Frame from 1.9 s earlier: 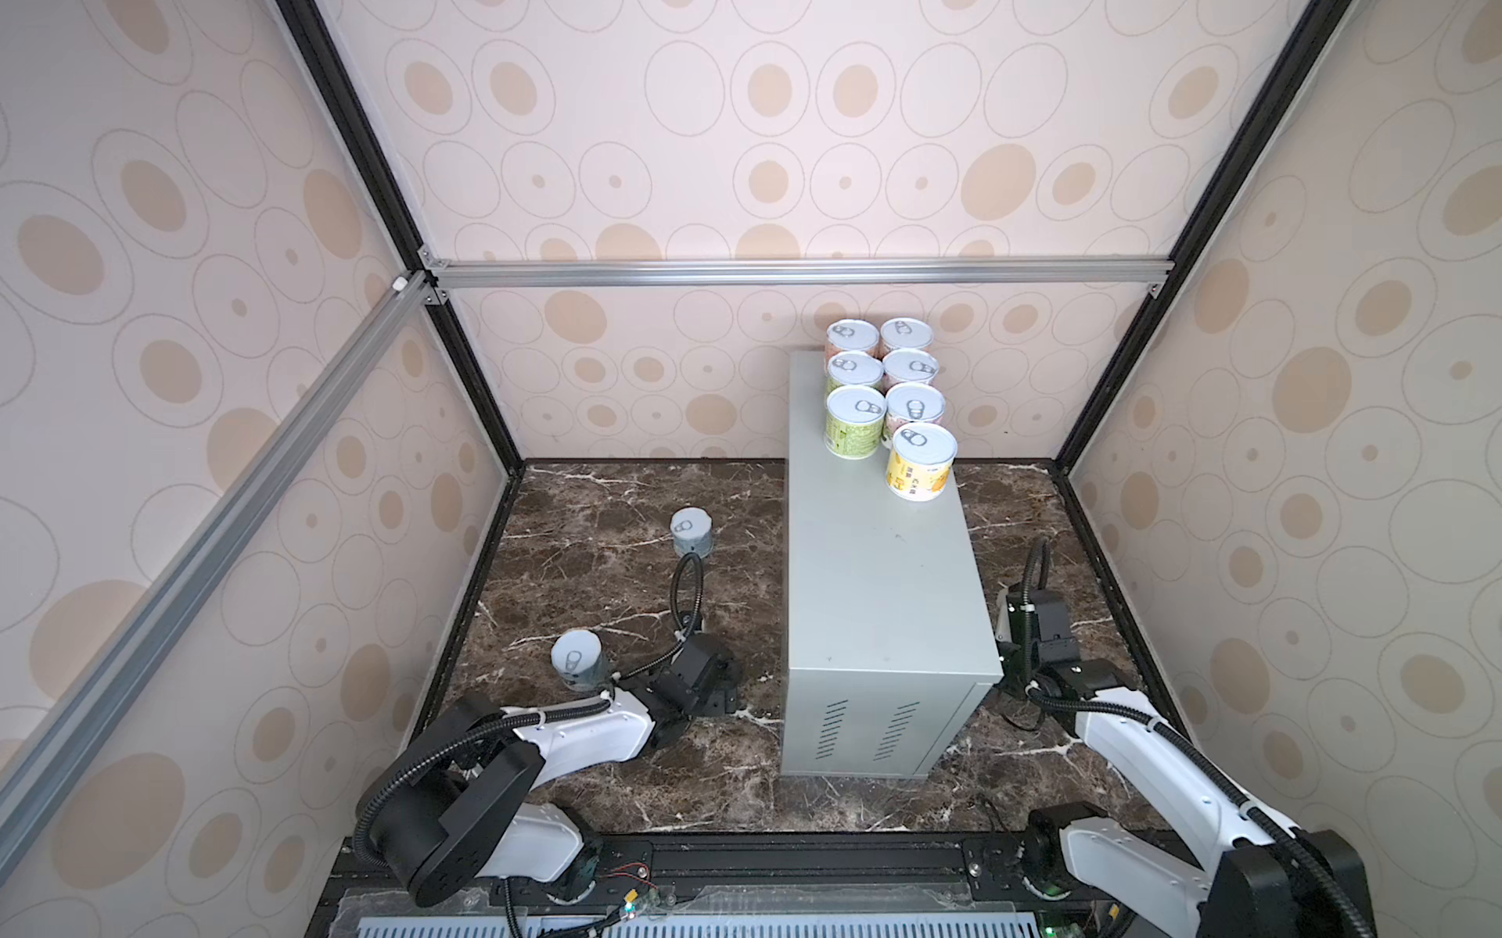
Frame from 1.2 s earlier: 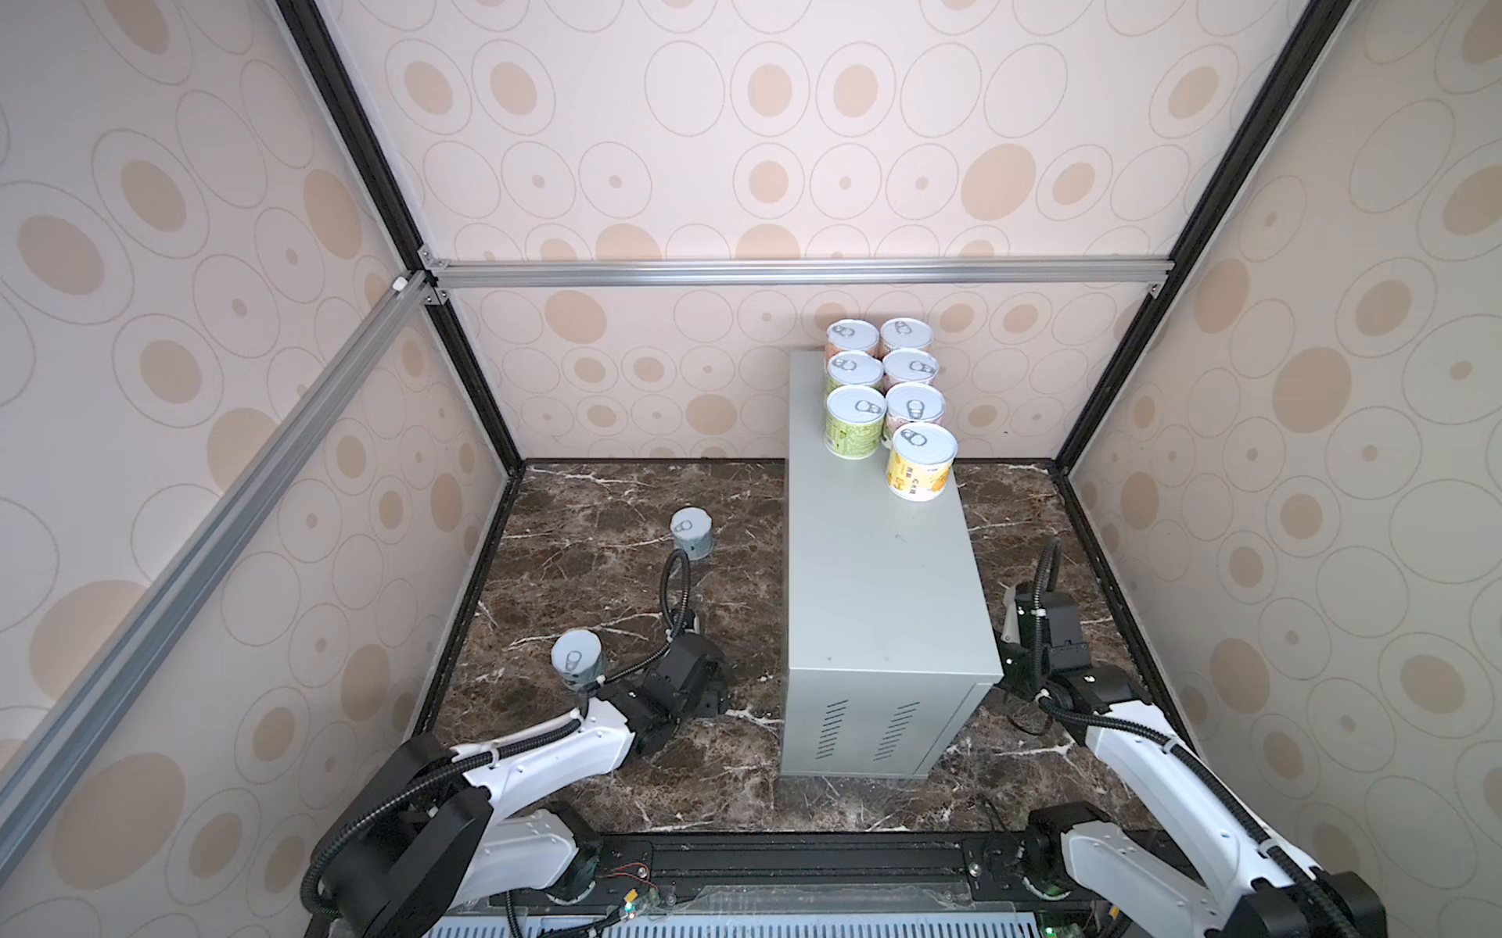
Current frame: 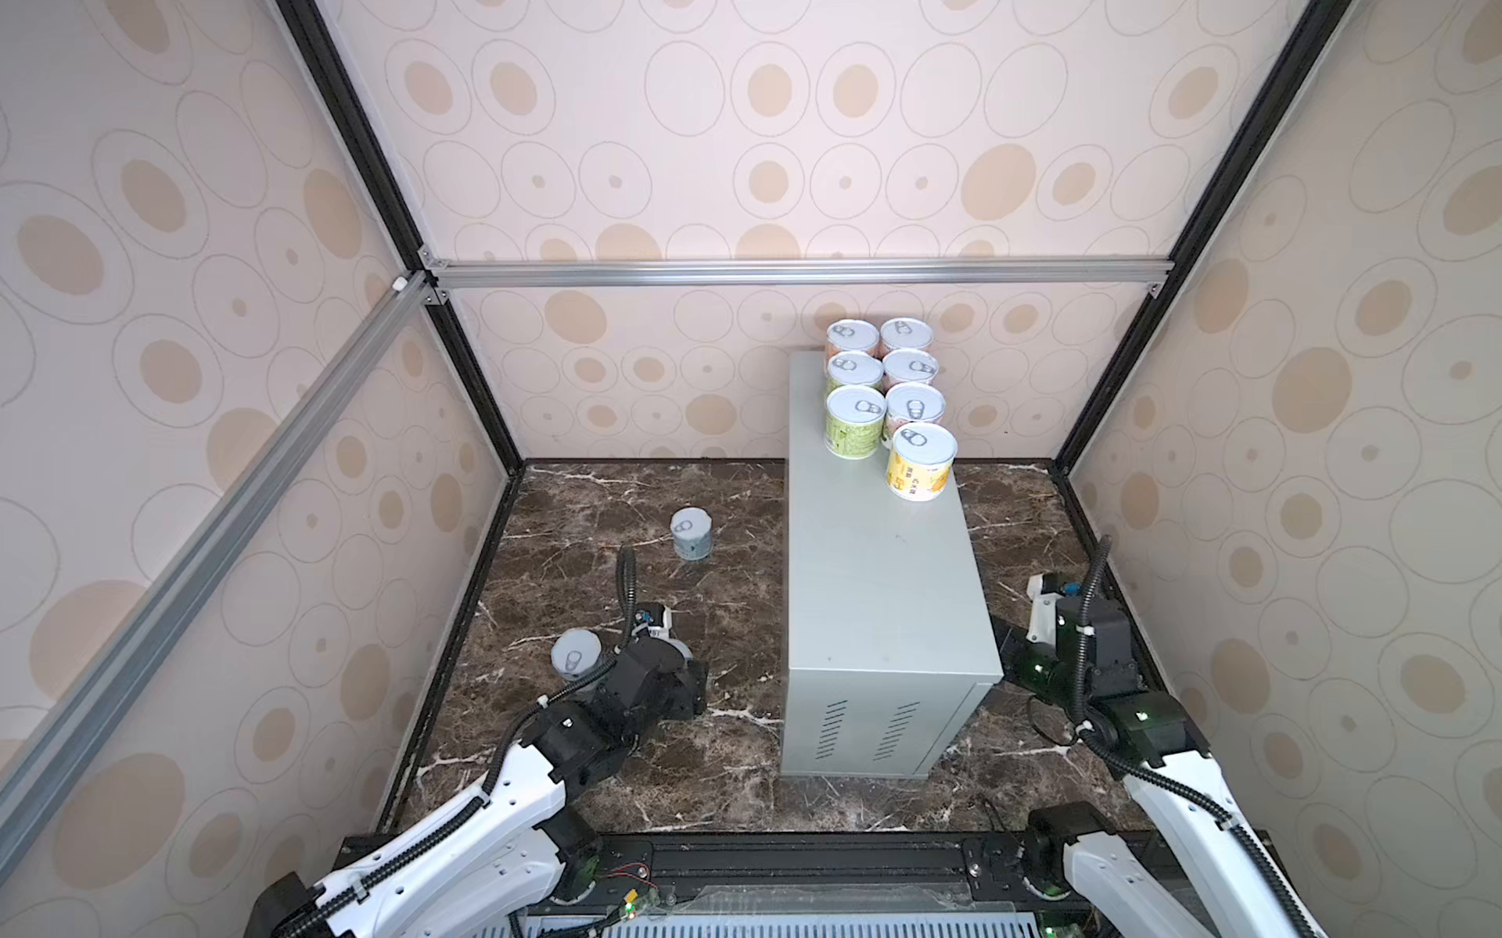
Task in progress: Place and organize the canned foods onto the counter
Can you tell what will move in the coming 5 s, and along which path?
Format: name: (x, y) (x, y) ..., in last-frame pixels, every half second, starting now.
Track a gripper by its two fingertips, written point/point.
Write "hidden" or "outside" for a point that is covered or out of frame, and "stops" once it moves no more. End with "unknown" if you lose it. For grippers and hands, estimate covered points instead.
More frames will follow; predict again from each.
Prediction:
orange-label can: (673, 664) (669, 640) (662, 610) (654, 590) (656, 570) (676, 546) (706, 511) (735, 492) (762, 480) (784, 475) (805, 473)
robot's left gripper: (659, 667)/(704, 664) (658, 638)/(705, 636) (648, 604)/(698, 604) (638, 583)/(691, 585) (637, 564)/(692, 569) (656, 537)/(712, 547) (689, 502)/(744, 516) (718, 484)/(771, 500) (745, 471)/(797, 489) (771, 453)/(822, 472) (797, 461)/(847, 482)
robot's right gripper: (956, 624)/(1006, 645) (963, 613)/(1013, 633) (981, 594)/(1031, 610) (994, 593)/(1049, 607) (994, 580)/(1051, 592) (995, 574)/(1053, 586) (999, 555)/(1057, 568) (993, 542)/(1051, 555) stops

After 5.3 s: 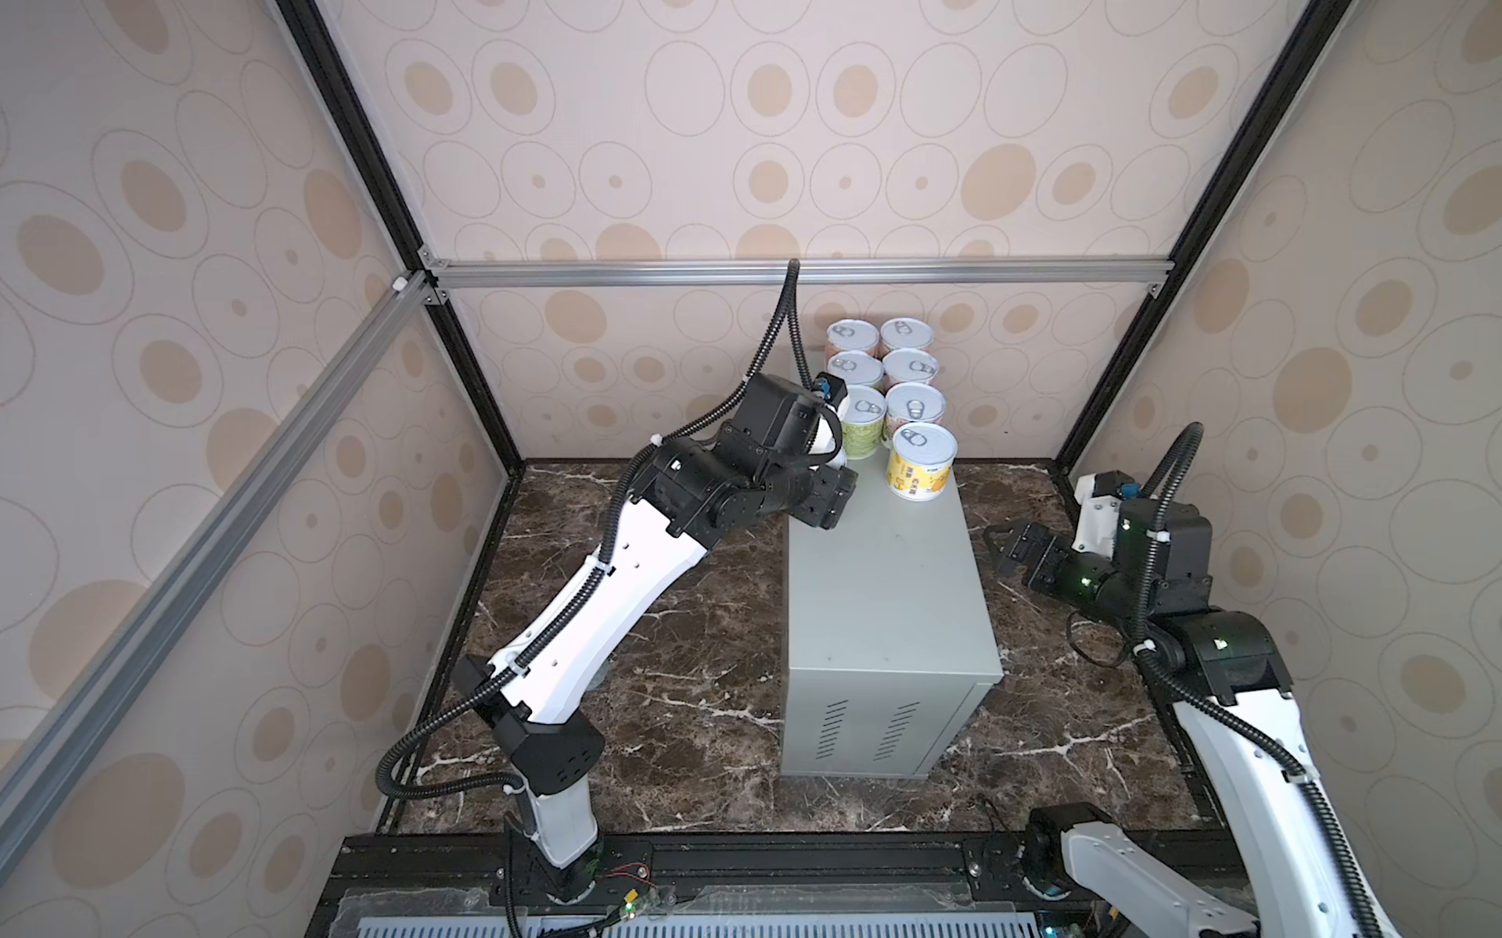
robot's left gripper: (801, 466)/(851, 487) (802, 458)/(860, 484) (791, 443)/(858, 472) (738, 466)/(805, 497) (730, 516)/(783, 546) (747, 504)/(789, 533) (768, 492)/(806, 521) (780, 478)/(816, 507) (791, 475)/(821, 501) (802, 472)/(824, 492) (813, 471)/(829, 486)

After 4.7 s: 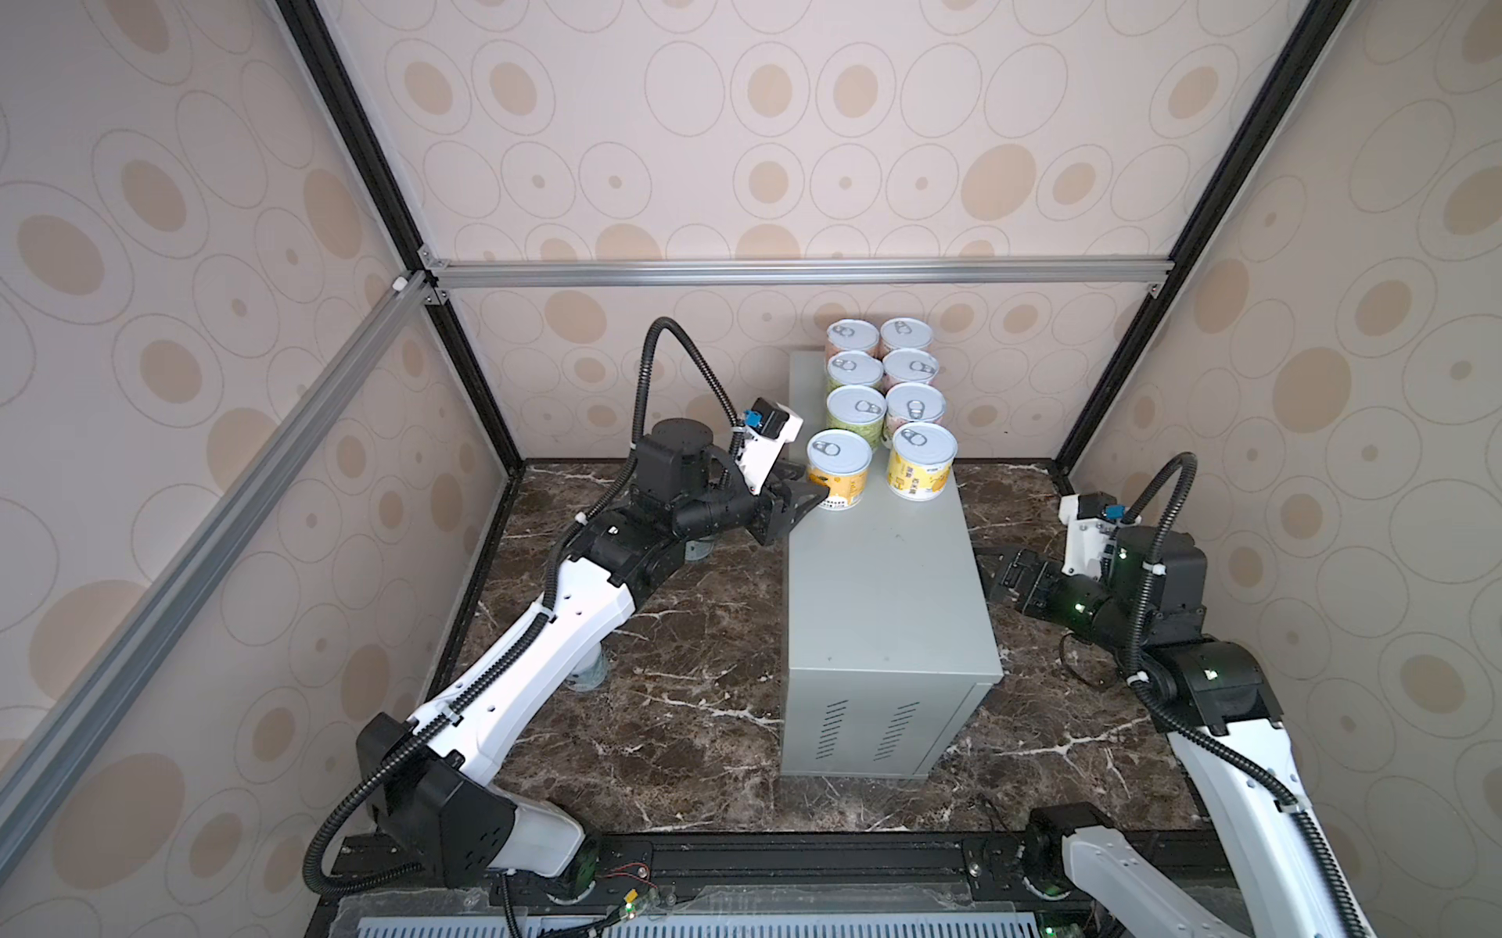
robot's left gripper: (806, 473)/(826, 490) (817, 471)/(833, 484) (828, 471)/(844, 484) (834, 465)/(851, 480) (809, 448)/(845, 477) (756, 457)/(813, 491) (685, 509)/(750, 521) (667, 575)/(727, 572) (675, 597)/(732, 592) (673, 588)/(725, 578) (683, 567)/(731, 555)
robot's right gripper: (974, 552)/(1025, 568) (976, 552)/(1027, 567) (977, 552)/(1028, 567) (977, 551)/(1028, 566) (976, 548)/(1028, 564) (988, 547)/(1043, 565) (998, 574)/(1054, 596) (976, 628)/(1030, 653) (955, 640)/(1005, 666) (944, 639)/(992, 664) (937, 637)/(984, 663)

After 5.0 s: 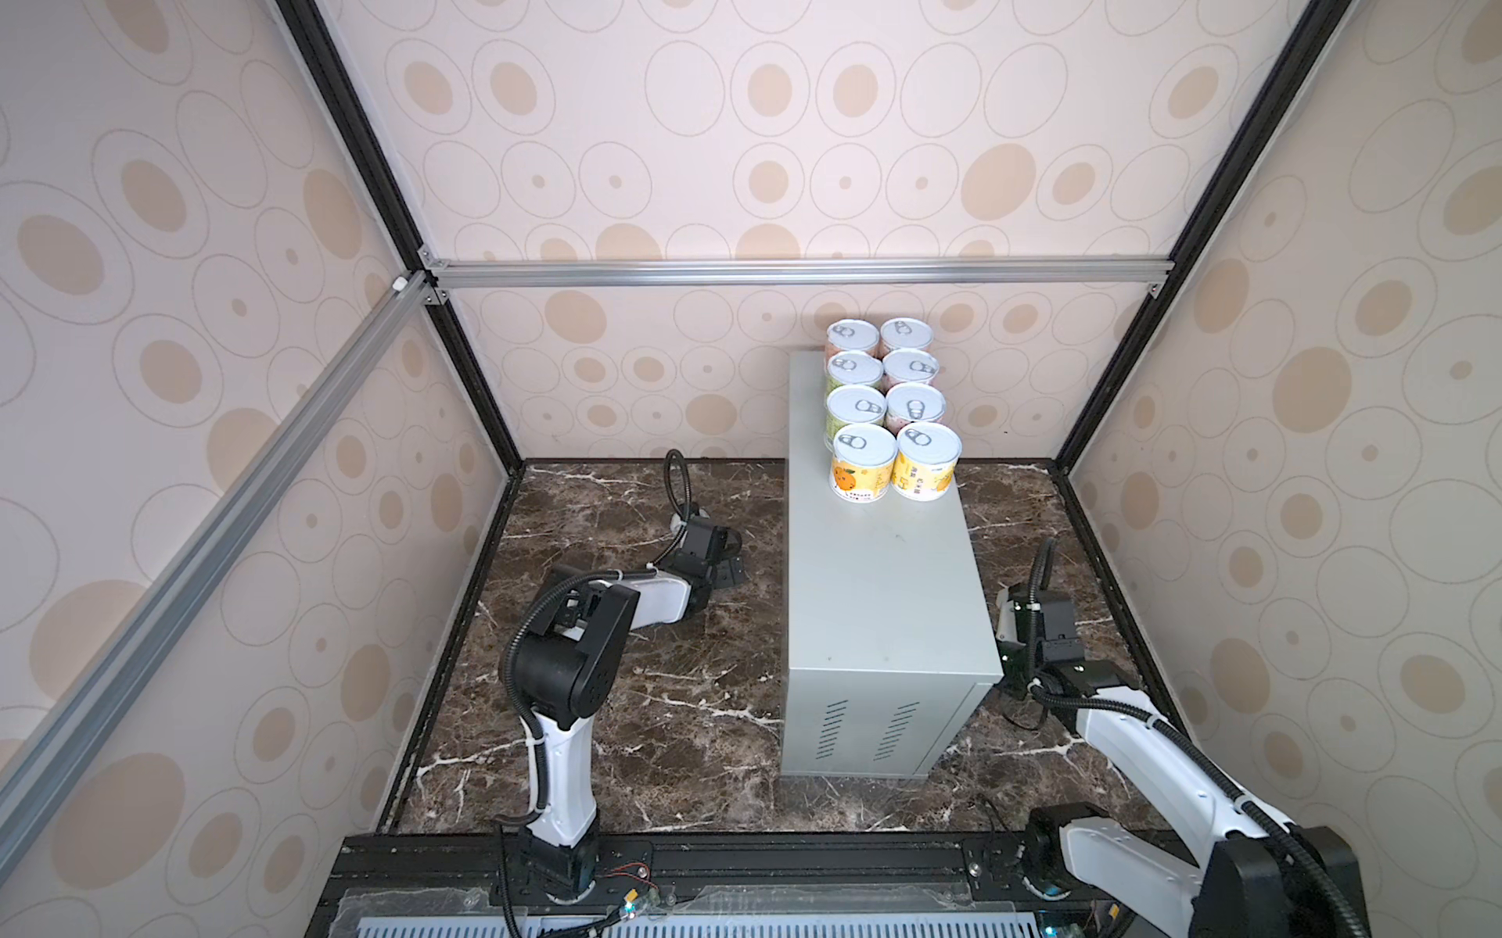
light blue can: (692, 535) hidden hidden hidden hidden hidden hidden hidden (678, 546) (667, 564) (660, 554)
robot's left gripper: (683, 565)/(731, 553) (677, 548)/(722, 535) (670, 543)/(713, 529) (673, 539)/(712, 527) (672, 537)/(707, 528) (672, 542)/(707, 534) (669, 543)/(706, 535) (669, 545)/(708, 536) (670, 554)/(711, 545) (661, 572)/(703, 564) (653, 580)/(695, 573)
robot's right gripper: (937, 638)/(983, 664) (932, 640)/(976, 668) (929, 638)/(973, 666) (927, 639)/(970, 666) (926, 639)/(969, 666) (925, 637)/(968, 664) (930, 633)/(973, 660) (938, 634)/(982, 660) (946, 629)/(991, 655) (949, 621)/(995, 647) (961, 610)/(1009, 634)

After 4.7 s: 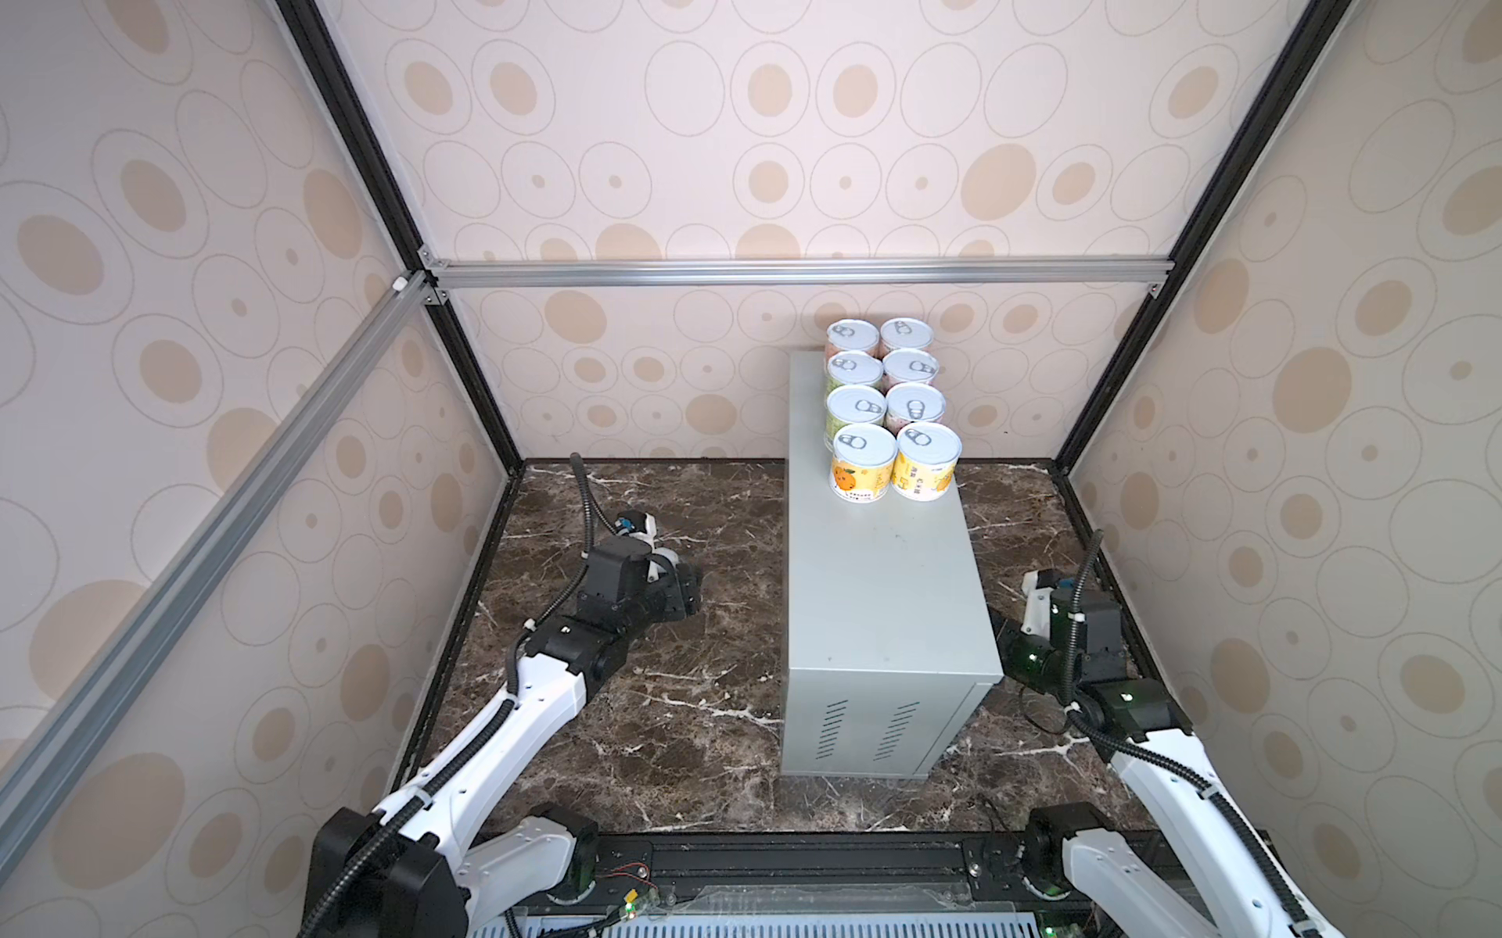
light blue can: (662, 572) (659, 542) (656, 512) (705, 494) (790, 495) (874, 529) (916, 552) (921, 553) (925, 551) (894, 551) (889, 551)
robot's left gripper: (657, 578)/(699, 570) (650, 565)/(694, 559) (646, 509)/(694, 507) (700, 476)/(752, 485) (776, 483)/(831, 506) (841, 512)/(896, 548) (871, 529)/(923, 568) (878, 532)/(929, 571) (884, 518)/(948, 564) (833, 486)/(911, 532) (734, 512)/(814, 544)
robot's right gripper: (952, 618)/(997, 643) (969, 603)/(1018, 627) (987, 583)/(1040, 602) (980, 573)/(1031, 586) (980, 568)/(1033, 577) (985, 572)/(1040, 579) (992, 579)/(1048, 586) (1001, 585)/(1060, 590) (1004, 586)/(1066, 586) (970, 601)/(1018, 582) (951, 598)/(990, 566)

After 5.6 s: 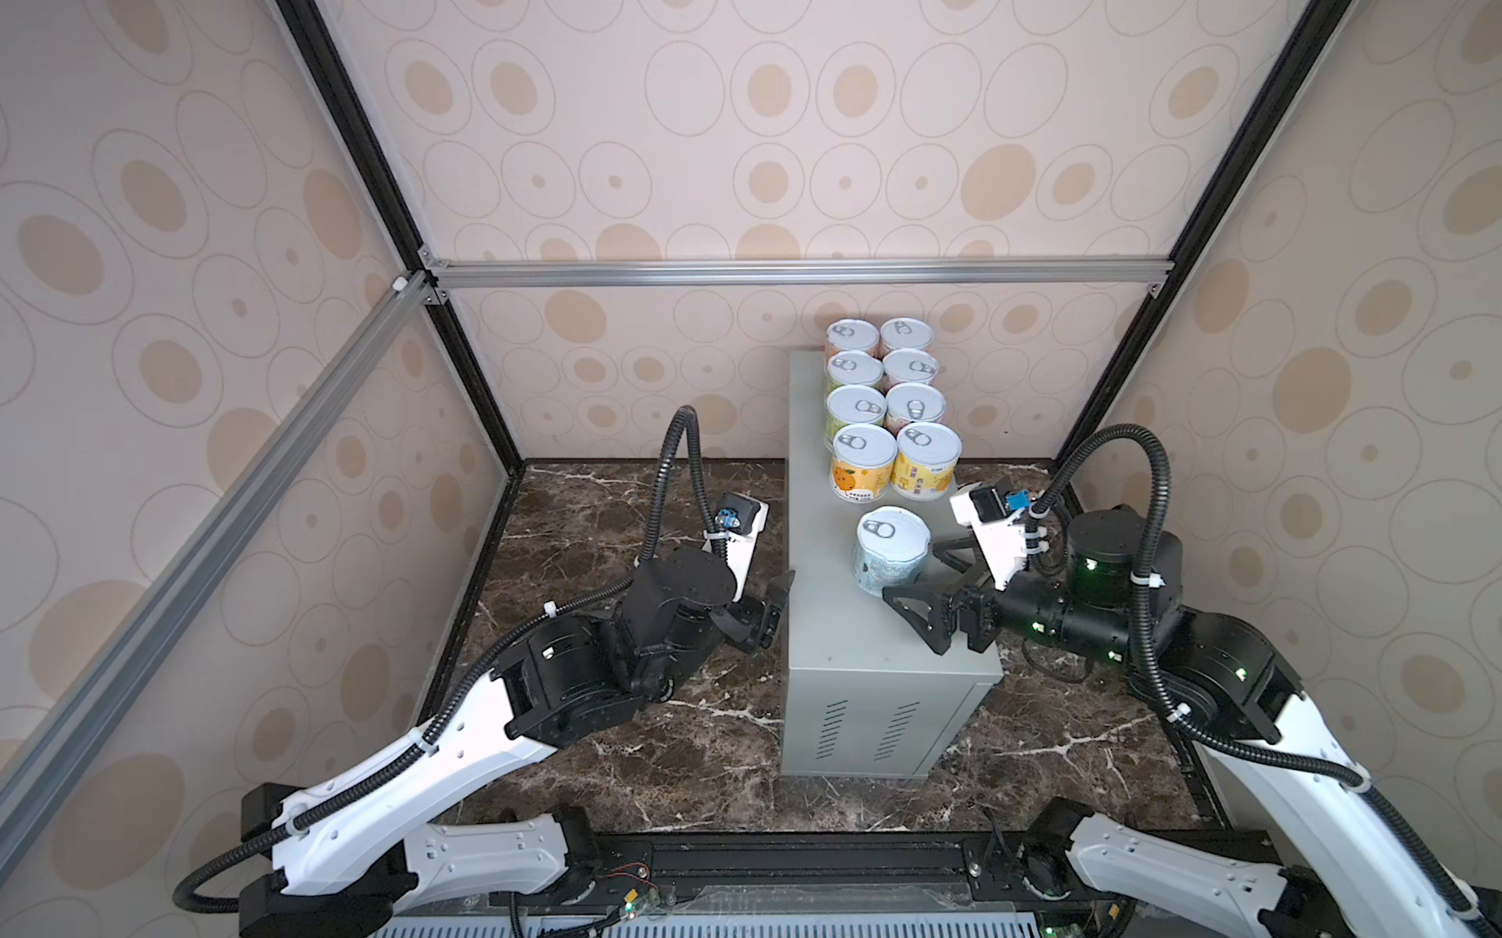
light blue can: (889, 551) (896, 547) (907, 539) (924, 528) (936, 518) (935, 512) stops
robot's left gripper: (732, 550)/(790, 572) (710, 555)/(770, 576) (705, 559)/(764, 580) (704, 558)/(763, 577) (700, 557)/(758, 575) (698, 557)/(755, 573) (697, 558)/(754, 574) (689, 556)/(750, 572) (672, 554)/(743, 571) (656, 539)/(731, 550) (649, 537)/(721, 541)
robot's right gripper: (886, 589)/(933, 550) (869, 564)/(916, 531) (882, 552)/(921, 529) (913, 537)/(958, 521) (913, 525)/(959, 512) (918, 516)/(964, 506) (913, 511)/(960, 502) (904, 516)/(965, 503) (905, 513)/(973, 498) (943, 509)/(1013, 494) (1004, 522)/(1081, 520)

